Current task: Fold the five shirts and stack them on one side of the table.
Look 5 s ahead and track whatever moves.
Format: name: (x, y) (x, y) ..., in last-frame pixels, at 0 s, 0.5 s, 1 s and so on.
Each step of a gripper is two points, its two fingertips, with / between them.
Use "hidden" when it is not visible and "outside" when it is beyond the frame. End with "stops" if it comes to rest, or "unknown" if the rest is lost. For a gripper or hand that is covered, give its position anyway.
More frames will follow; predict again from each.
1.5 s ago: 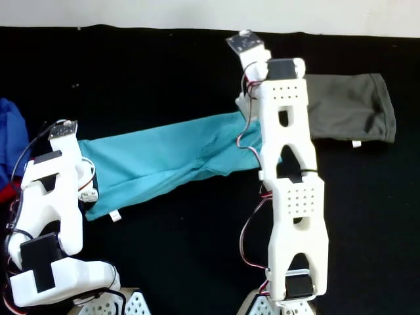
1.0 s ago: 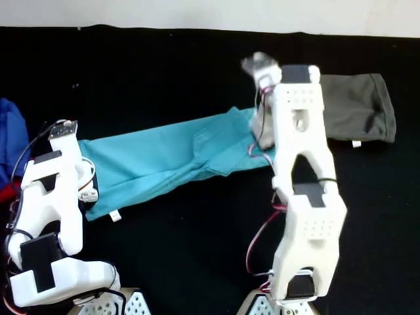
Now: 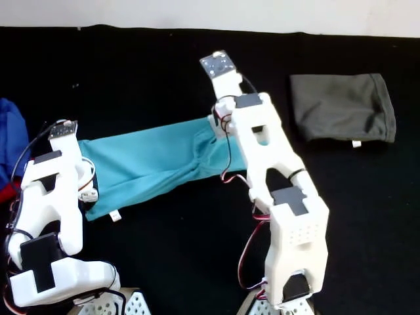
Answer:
left gripper: (80, 202)/(85, 202) (80, 202)/(85, 202) (80, 202)/(85, 202) (80, 202)/(85, 202) (80, 202)/(85, 202) (80, 202)/(85, 202) (80, 202)/(85, 202) (80, 202)/(85, 202) (79, 202)/(84, 201) (71, 192)/(78, 192) (68, 183)/(98, 180)
right gripper: (224, 134)/(230, 132) (217, 137)/(222, 136) (209, 141)/(214, 139) (210, 149)/(215, 147) (208, 146)/(213, 144) (251, 141)/(257, 140) (271, 152)/(276, 151) (285, 177)/(290, 177) (294, 211)/(300, 211) (292, 220)/(297, 220) (291, 222)/(297, 222)

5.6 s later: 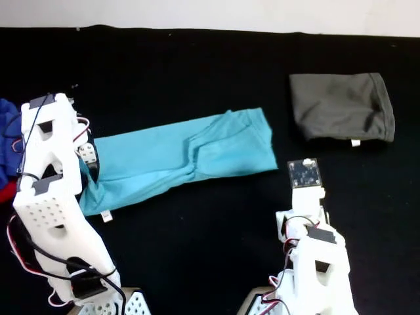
teal shirt: (169, 158) (152, 157) (165, 150) (196, 148) (200, 145) (203, 144) stops
left gripper: (89, 182)/(95, 181) (76, 166)/(81, 166) (120, 135)/(125, 135) (207, 135)/(212, 136) (199, 133)/(204, 134) (211, 150)/(216, 152) (221, 148)/(227, 150) (234, 157)/(240, 159) (213, 158)/(218, 160) (156, 138)/(161, 139) (153, 126)/(158, 127)
right gripper: (291, 221)/(296, 221) (290, 220)/(295, 220) (290, 220)/(295, 220) (291, 220)/(296, 220) (291, 220)/(297, 220) (291, 220)/(297, 220) (291, 220)/(297, 220) (291, 220)/(297, 220) (291, 220)/(297, 220) (291, 220)/(297, 220) (292, 199)/(297, 199)

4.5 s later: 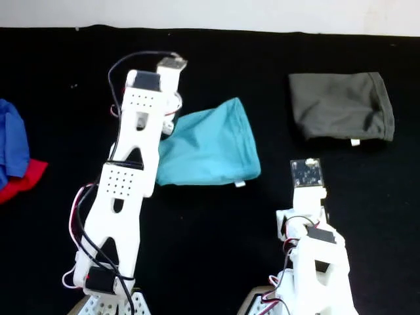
left gripper: (156, 138)/(161, 139) (153, 126)/(158, 127) (149, 114)/(154, 115) (151, 115)/(156, 116) (156, 126)/(161, 126) (160, 136)/(166, 137) (151, 135)/(156, 136) (150, 153)/(155, 154) (161, 183)/(167, 184) (158, 178)/(163, 179) (150, 164)/(155, 165)
right gripper: (291, 220)/(297, 220) (292, 199)/(297, 199) (293, 178)/(298, 178) (285, 172)/(290, 171) (271, 175)/(276, 175) (257, 179)/(262, 178) (261, 168)/(266, 167) (258, 143)/(263, 142) (242, 120)/(247, 119) (241, 115)/(246, 115) (253, 102)/(258, 101)

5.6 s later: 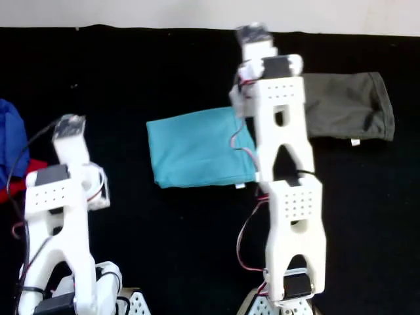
teal shirt: (204, 148) (204, 148) (204, 148) (233, 128) (281, 95) (323, 96) (337, 102) (341, 103) stops
left gripper: (96, 201)/(101, 200) (94, 205)/(99, 204) (93, 209)/(98, 208) stops
right gripper: (242, 127)/(262, 122) (234, 137)/(249, 133) (226, 146)/(235, 144) (249, 131)/(255, 130) (292, 98)/(297, 98) (332, 100)/(338, 101) (353, 112)/(358, 114) (355, 107)/(363, 108) (348, 93)/(360, 95) (341, 79)/(358, 81) (310, 108)/(319, 108)

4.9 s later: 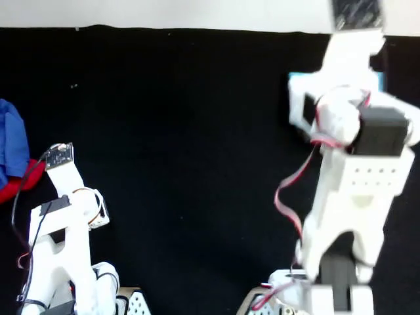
blue shirt with white print: (9, 141) (9, 141) (9, 141) (9, 141) (9, 141) (9, 141) (21, 127) (38, 105) (155, 110) (173, 142) (154, 149)
left gripper: (92, 211)/(97, 209) (92, 211)/(97, 209) (92, 211)/(97, 209) outside outside outside outside (76, 64)/(83, 64) (138, 13)/(146, 15) (77, 63)/(84, 65) (37, 125)/(42, 124)
right gripper: (316, 94)/(327, 94) (291, 159)/(298, 159) (271, 215)/(276, 214) (271, 215)/(276, 214) (271, 215)/(276, 214) (271, 215)/(276, 214) (271, 215)/(276, 214) (271, 215)/(276, 214) (271, 215)/(276, 214) (271, 215)/(276, 214) (264, 207)/(270, 206)

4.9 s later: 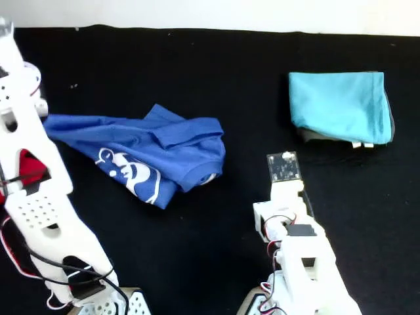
blue shirt with white print: (154, 149) (153, 149) (152, 150) (151, 150) (151, 150) (156, 138) (163, 123) (176, 101) (185, 104) (175, 104) (167, 104)
left gripper: (37, 121)/(43, 120) (36, 134)/(41, 133) (35, 147)/(40, 146) (33, 157)/(39, 156) (33, 157)/(38, 156) (33, 148)/(38, 146) (29, 132)/(35, 130) (13, 99)/(20, 100) (0, 108)/(6, 112) (0, 111)/(4, 117) (0, 113)/(2, 121)
right gripper: (271, 215)/(276, 214) (245, 185)/(254, 183) (219, 155)/(232, 152) (199, 131)/(213, 128) (201, 133)/(207, 131) (223, 97)/(230, 95) (251, 56)/(258, 55) (300, 5)/(308, 5) (335, 0)/(346, 0) (347, 0)/(363, 0) (356, 0)/(377, 0)

